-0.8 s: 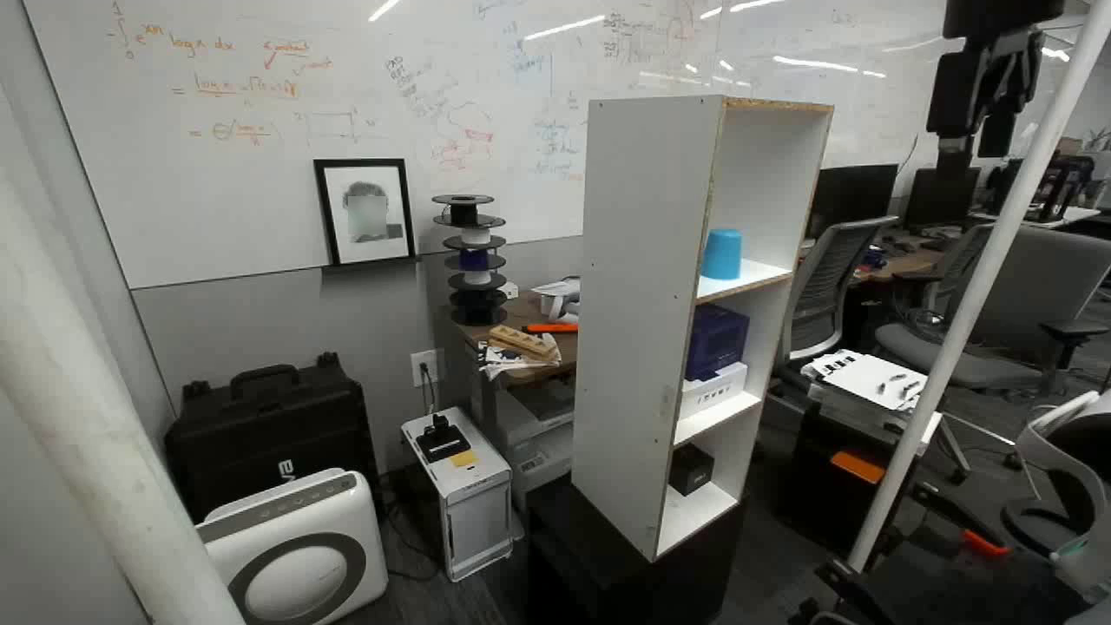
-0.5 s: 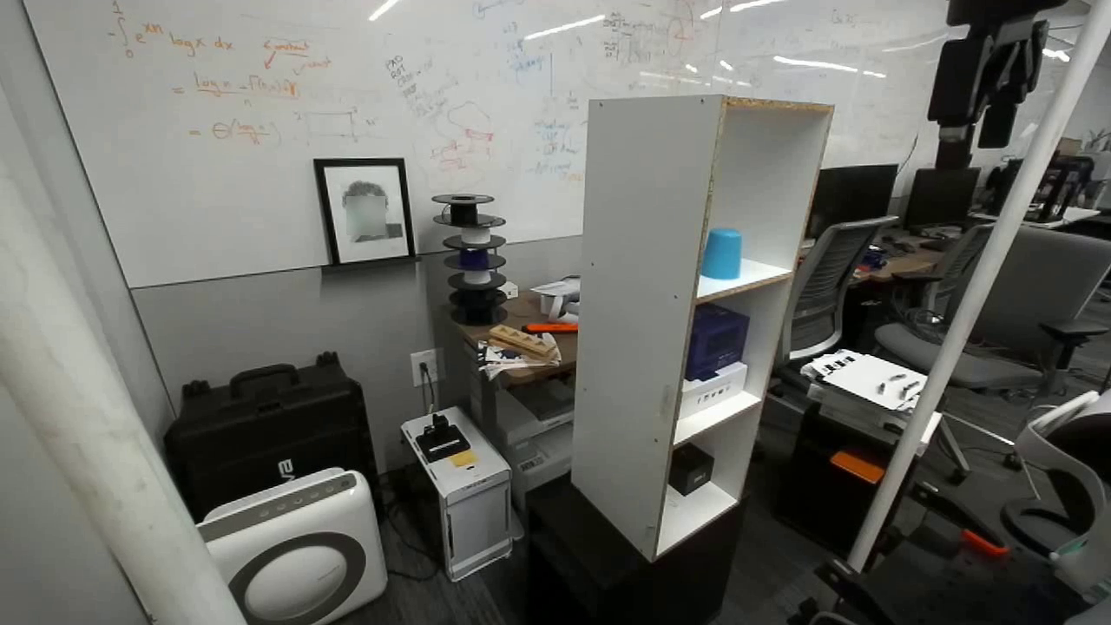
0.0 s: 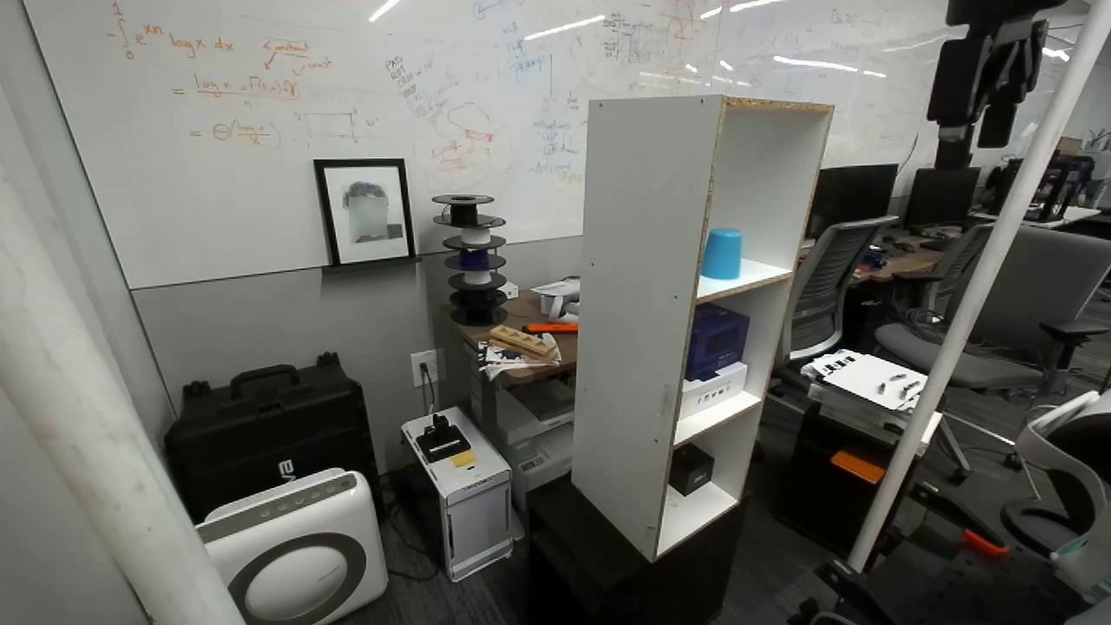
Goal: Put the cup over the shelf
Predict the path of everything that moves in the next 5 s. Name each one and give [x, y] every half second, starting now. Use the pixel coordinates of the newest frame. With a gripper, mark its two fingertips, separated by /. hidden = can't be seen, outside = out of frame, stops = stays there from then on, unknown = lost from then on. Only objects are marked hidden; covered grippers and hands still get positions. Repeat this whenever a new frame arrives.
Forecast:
blue plastic cup: [722, 254] [722, 254] [722, 254] [722, 254] [722, 254] [722, 254] [722, 254] [718, 254] [745, 238] [788, 216] [828, 119]
gripper: [991, 145]/[952, 166] [991, 145]/[952, 166] [975, 149]/[934, 167] [897, 169]/[860, 169] [836, 220]/[804, 218] [786, 243]/[752, 239] [755, 242]/[721, 239] [737, 251]/[702, 249] [733, 254]/[707, 254] [797, 245]/[771, 247] [838, 140]/[810, 130]

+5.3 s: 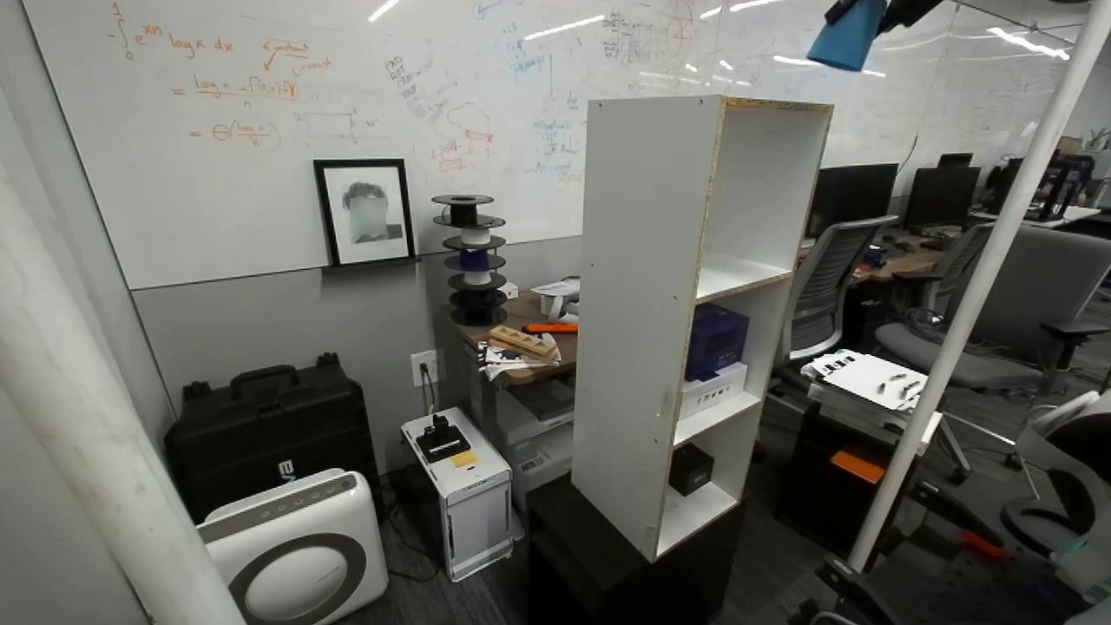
blue plastic cup: [849, 33] [834, 1] [853, 11] [876, 18] [870, 37] [879, 35] [873, 43] [872, 43] [830, 31] [792, 56] [785, 75]
gripper: [859, 47]/[830, 28] outside [870, 21]/[837, 3] [906, 25]/[875, 6] [890, 49]/[858, 30] [891, 48]/[860, 28] [888, 57]/[858, 37] [889, 57]/[858, 37] [841, 44]/[813, 22] [804, 68]/[775, 49] [806, 78]/[769, 59]

